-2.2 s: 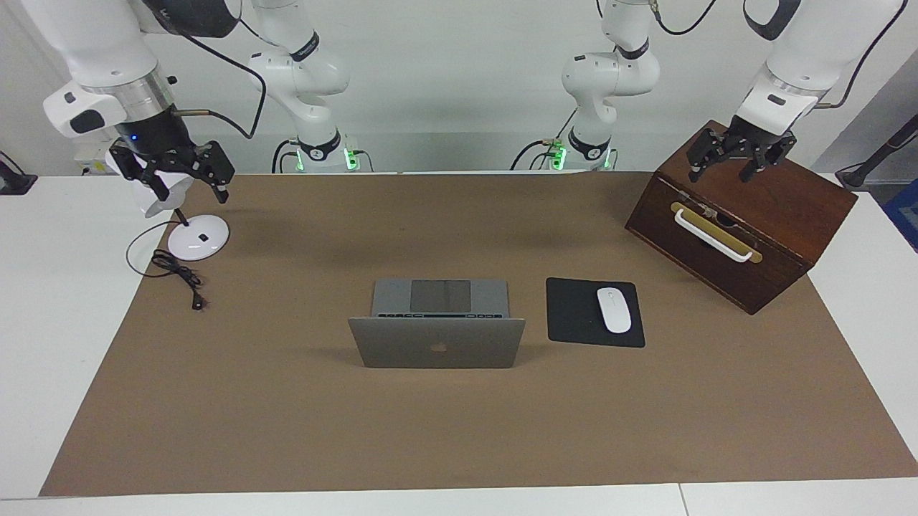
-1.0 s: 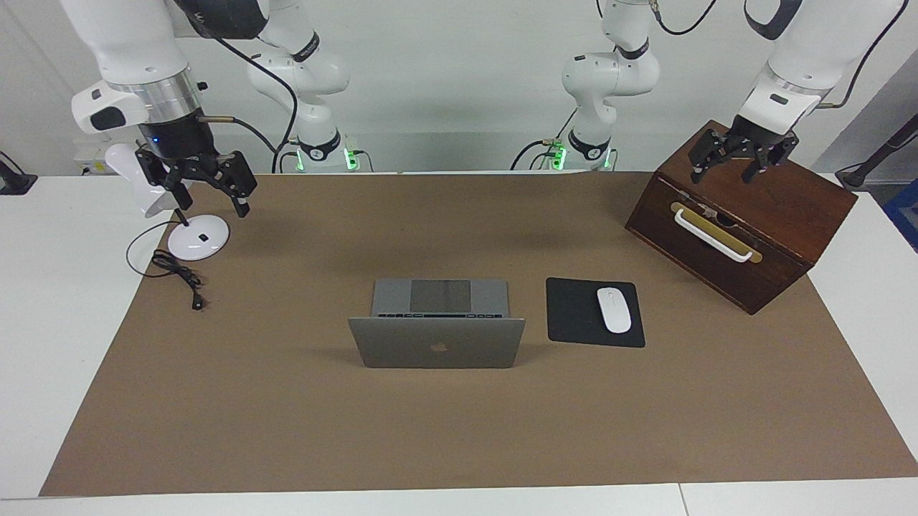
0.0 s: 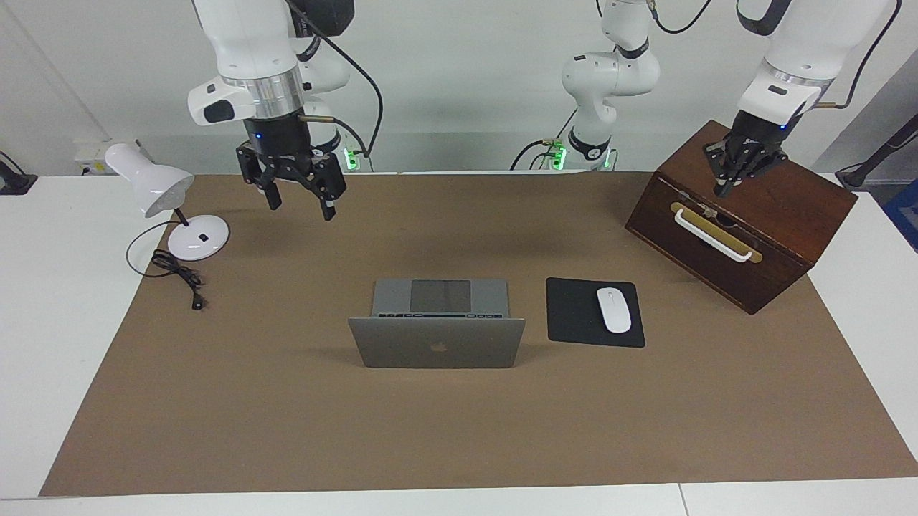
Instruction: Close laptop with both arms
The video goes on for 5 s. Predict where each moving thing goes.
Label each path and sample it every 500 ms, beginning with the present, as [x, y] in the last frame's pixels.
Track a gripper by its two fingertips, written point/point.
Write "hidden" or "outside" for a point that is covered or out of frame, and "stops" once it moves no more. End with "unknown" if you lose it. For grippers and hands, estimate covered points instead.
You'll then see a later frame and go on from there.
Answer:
robot's left gripper: [722, 192]/[722, 192] [671, 217]/[671, 217] [624, 217]/[625, 217] [589, 224]/[589, 225] [563, 237]/[564, 237] [535, 255]/[536, 255] [520, 267]/[520, 267] [517, 276]/[518, 276] [506, 285]/[506, 285] [500, 288]/[500, 288] [496, 287]/[496, 287]
robot's right gripper: [277, 208]/[327, 217] [316, 230]/[367, 243] [339, 252]/[395, 258] [362, 273]/[418, 277] [360, 292]/[398, 295] [389, 305]/[389, 305] [425, 315]/[425, 315] [408, 333]/[409, 333] [396, 340]/[397, 340] [401, 354]/[402, 354] [416, 360]/[417, 360]

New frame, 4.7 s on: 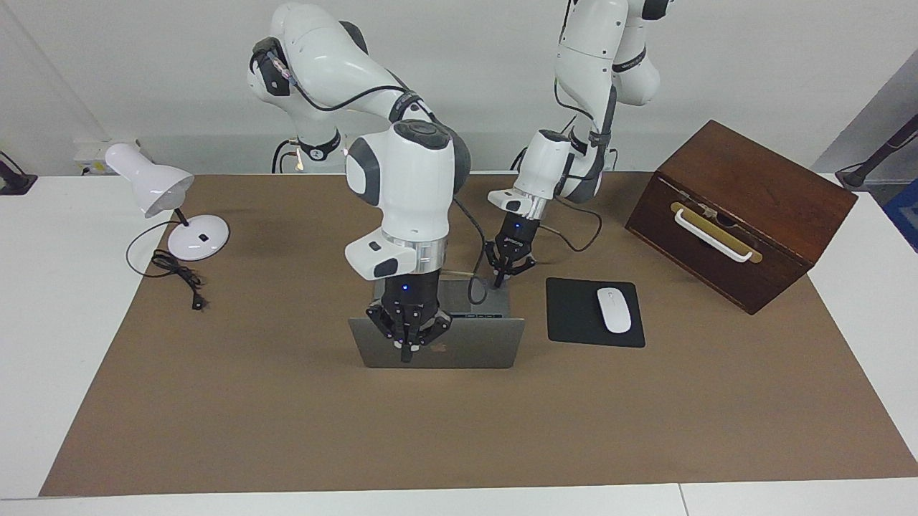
robot's right gripper: [406, 359]/[406, 359] [422, 361]/[423, 361] [425, 369]/[425, 369] [427, 374]/[427, 374] [431, 365]/[431, 365] [444, 353]/[444, 353] [458, 340]/[458, 340] [464, 333]/[464, 333] [470, 327]/[470, 327] stops

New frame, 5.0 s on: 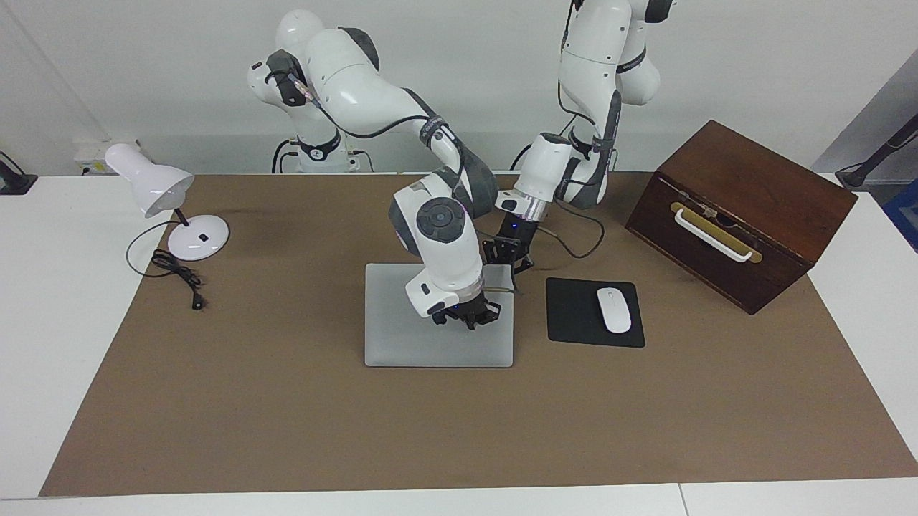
robot's left gripper: [494, 288]/[495, 288] [494, 288]/[495, 288] [494, 288]/[495, 288] [494, 288]/[495, 288] [494, 288]/[495, 288] [494, 288]/[495, 288] [494, 288]/[495, 288] [495, 288]/[495, 288] [495, 288]/[495, 288] [511, 287]/[511, 287] [527, 275]/[527, 275]
robot's right gripper: [472, 327]/[472, 327] [474, 330]/[475, 330] [476, 333]/[476, 333] [476, 334]/[476, 334] [476, 334]/[476, 334] [477, 333]/[478, 333] [463, 318]/[464, 318] [409, 287]/[410, 287] [333, 243]/[334, 243] [229, 198]/[230, 198] [172, 190]/[173, 190]

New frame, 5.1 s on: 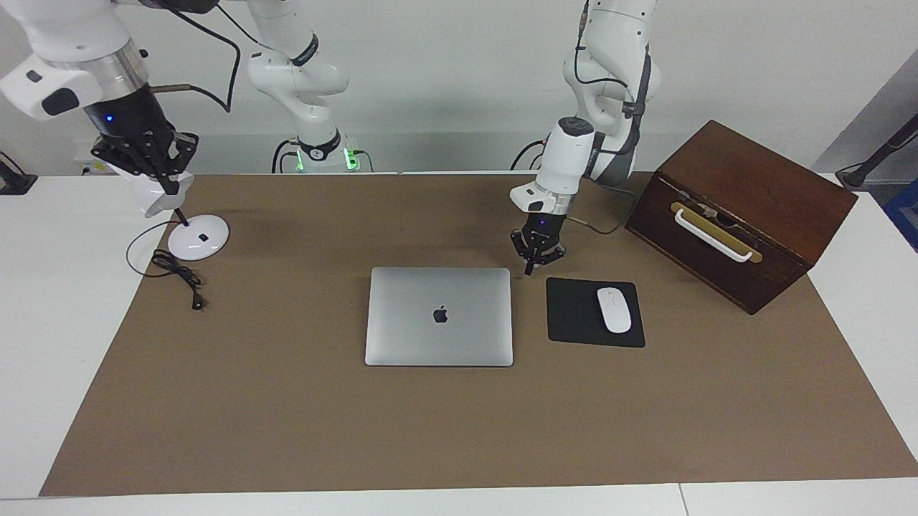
robot's left gripper: [529, 270]/[530, 270] [531, 257]/[532, 257] [562, 244]/[563, 244] [602, 227]/[602, 227] [661, 197]/[661, 197] [704, 199]/[705, 200] [711, 203]/[748, 202] [715, 201]/[763, 199] stops
robot's right gripper: [180, 196]/[181, 196] [195, 246]/[210, 245] [170, 237]/[225, 236] [177, 207]/[231, 206] [181, 203]/[235, 201] [177, 192]/[231, 191] [177, 192]/[231, 191] [177, 192]/[231, 191] [176, 192]/[230, 191] [177, 194]/[231, 194] [175, 201]/[229, 201]

